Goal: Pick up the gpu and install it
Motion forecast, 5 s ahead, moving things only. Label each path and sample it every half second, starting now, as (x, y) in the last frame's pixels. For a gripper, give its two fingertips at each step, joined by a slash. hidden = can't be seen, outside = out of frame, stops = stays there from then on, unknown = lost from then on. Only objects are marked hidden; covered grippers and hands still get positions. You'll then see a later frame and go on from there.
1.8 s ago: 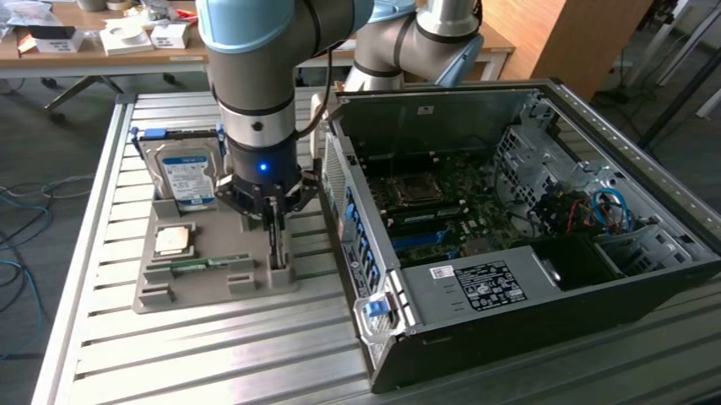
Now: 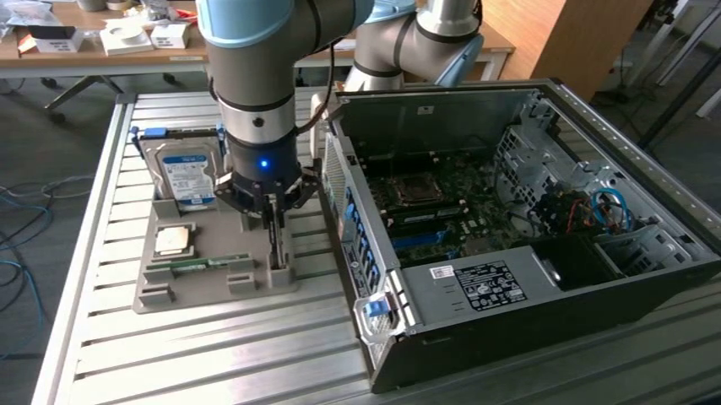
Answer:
graphics card: (275, 227) (274, 222) (274, 217) (273, 211) (272, 206) (271, 200) (270, 195) (270, 190) (270, 186) (270, 182) (269, 177)
black two-finger gripper: (267, 228)/(283, 227) (266, 223)/(282, 222) (265, 217)/(281, 216) (264, 212)/(281, 210) (263, 206)/(280, 204) (262, 200)/(280, 198) (261, 194)/(279, 192) (261, 189)/(279, 188) (260, 185)/(279, 184) (260, 180)/(279, 179) (259, 176)/(278, 175)

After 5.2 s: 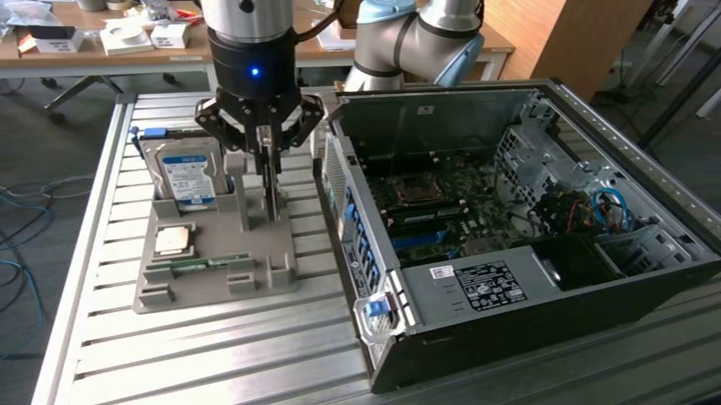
graphics card: (269, 175) (269, 172) (268, 168) (268, 163) (267, 156) (267, 147) (266, 138) (265, 129) (265, 124) (264, 119) (264, 115)
black two-finger gripper: (259, 174)/(278, 173) (259, 171)/(278, 170) (259, 168)/(278, 167) (258, 162)/(277, 161) (257, 155)/(277, 154) (256, 147)/(277, 145) (256, 138)/(276, 137) (254, 130)/(276, 129) (254, 125)/(275, 123) (253, 120)/(275, 119) (252, 116)/(275, 115)

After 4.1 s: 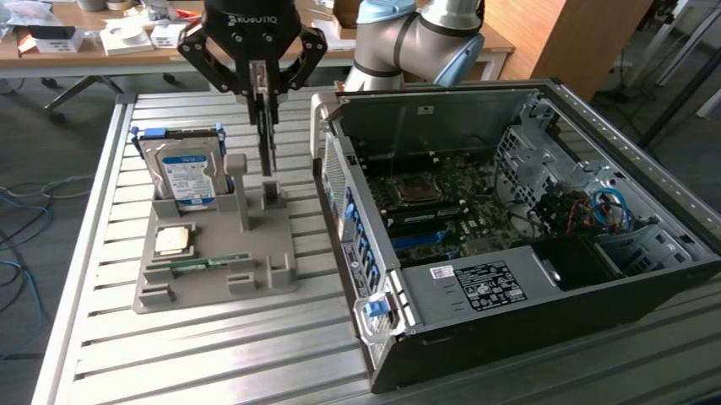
graphics card: (265, 123) (264, 118) (264, 115) (264, 115) (264, 114) (263, 112) (263, 107) (264, 104) (268, 104) (271, 104) (274, 104)
black two-finger gripper: (254, 124)/(275, 123) (253, 119)/(275, 118) (252, 116)/(275, 115) (252, 116)/(275, 115) (252, 115)/(275, 114) (252, 114)/(275, 113) (251, 109)/(274, 108) (253, 107)/(276, 106) (256, 106)/(278, 105) (260, 106)/(281, 105) (263, 106)/(284, 105)

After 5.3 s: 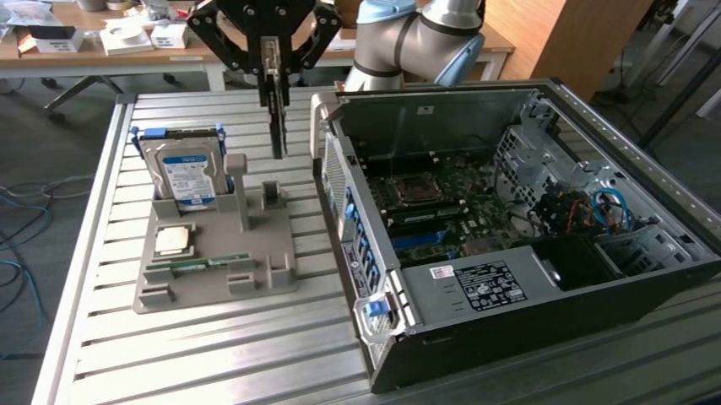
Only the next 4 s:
graphics card: (276, 104) (287, 103) (297, 102) (308, 102) (319, 102) (329, 101) (340, 101) (350, 101) (360, 101)
black two-finger gripper: (265, 106)/(286, 105) (275, 105)/(297, 104) (286, 104)/(307, 103) (296, 104)/(317, 103) (307, 103)/(328, 102) (317, 102)/(338, 102) (327, 101)/(348, 101) (337, 101)/(357, 101) (346, 100)/(366, 101)

